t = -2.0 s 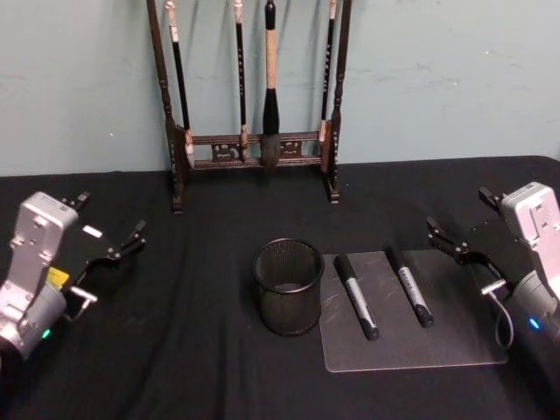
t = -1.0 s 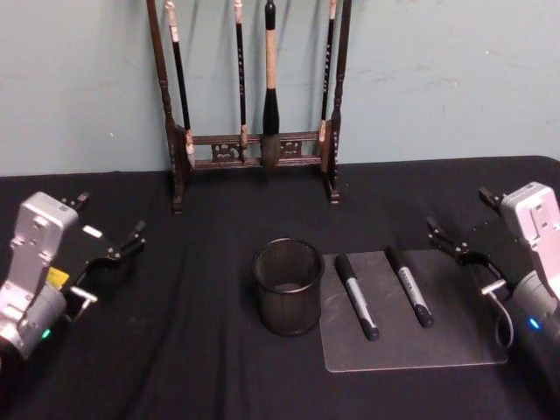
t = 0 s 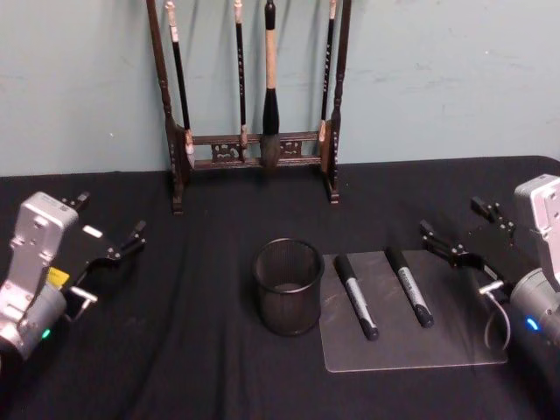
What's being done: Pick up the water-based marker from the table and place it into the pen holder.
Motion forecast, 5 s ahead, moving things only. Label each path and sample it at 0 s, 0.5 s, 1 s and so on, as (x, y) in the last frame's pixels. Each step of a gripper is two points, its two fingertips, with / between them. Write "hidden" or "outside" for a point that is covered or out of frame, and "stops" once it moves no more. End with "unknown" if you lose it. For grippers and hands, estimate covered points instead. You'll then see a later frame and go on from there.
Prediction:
black and white marker: (409, 287) (409, 287) (409, 287) (409, 287) (409, 287) (410, 287) (411, 286) (412, 278) (412, 266) (411, 254) (392, 240)
robot's right gripper: (425, 227)/(473, 204) (398, 255)/(442, 231) (386, 271)/(427, 248) (384, 278)/(425, 256) (383, 280)/(424, 258) (385, 279)/(421, 259) (394, 273)/(412, 264) (399, 272)/(409, 266) (400, 261)/(410, 256) (398, 242)/(408, 236) (383, 226)/(394, 219)

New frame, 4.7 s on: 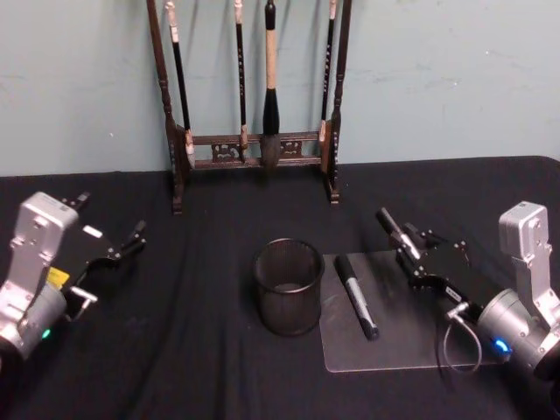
black and white marker: (411, 249) (379, 234) (347, 218) (316, 210) (289, 212) (280, 216) (270, 220) (277, 251) (282, 276) stops
robot's right gripper: (395, 236)/(406, 230) (374, 214)/(385, 206) (333, 198)/(343, 190) (291, 198)/(300, 189) (266, 201)/(275, 192) (255, 206)/(264, 196) (250, 210)/(259, 200) (244, 215)/(263, 194) (237, 225)/(272, 186) (237, 225)/(272, 185) (264, 224)/(301, 186)

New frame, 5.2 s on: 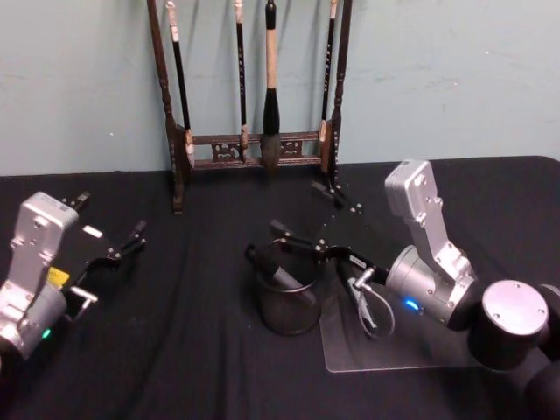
black and white marker: (357, 297) (357, 297) (357, 297) (357, 297) (357, 297) (357, 297) (357, 297) (357, 297) (358, 295) (363, 285) (363, 268)
robot's right gripper: (279, 225)/(318, 189) (315, 221)/(359, 192) (335, 230)/(381, 206) (343, 255)/(388, 234) (338, 272)/(381, 251) (335, 281)/(377, 259) (331, 285)/(373, 262) (330, 286)/(372, 262) (337, 281)/(365, 266) (347, 277)/(357, 271) (347, 270)/(357, 264)

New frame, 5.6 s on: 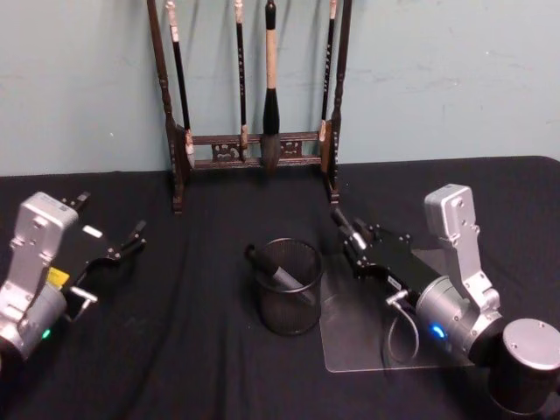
black and white marker: (363, 247) (353, 232) (343, 218) (330, 206) (311, 208) (298, 213) (290, 216) (283, 219) (280, 218) (278, 218) (280, 249)
robot's right gripper: (344, 229)/(356, 224) (343, 208)/(354, 202) (334, 196)/(345, 189) (305, 185)/(316, 178) (287, 190)/(297, 182) (271, 198)/(281, 190) (261, 204)/(271, 195) (258, 204)/(268, 195) (255, 203)/(265, 194) (254, 203)/(264, 194) (251, 204)/(266, 190)

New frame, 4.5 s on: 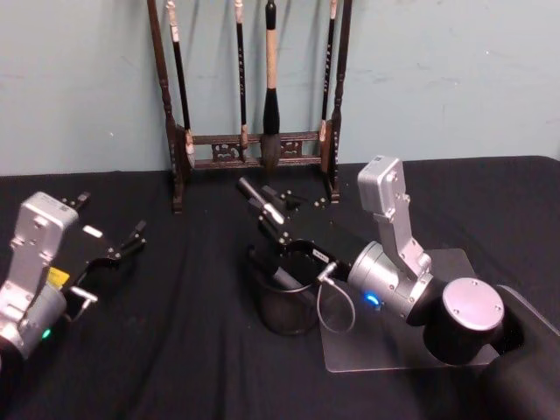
black and white marker: (278, 218) (280, 249) (283, 279) stops
robot's right gripper: (254, 203)/(264, 194) (251, 204)/(266, 190) (241, 212)/(275, 183) (243, 216)/(283, 181) (272, 209)/(314, 179) (310, 210)/(355, 185) (339, 222)/(385, 200) (345, 238)/(391, 216) stops

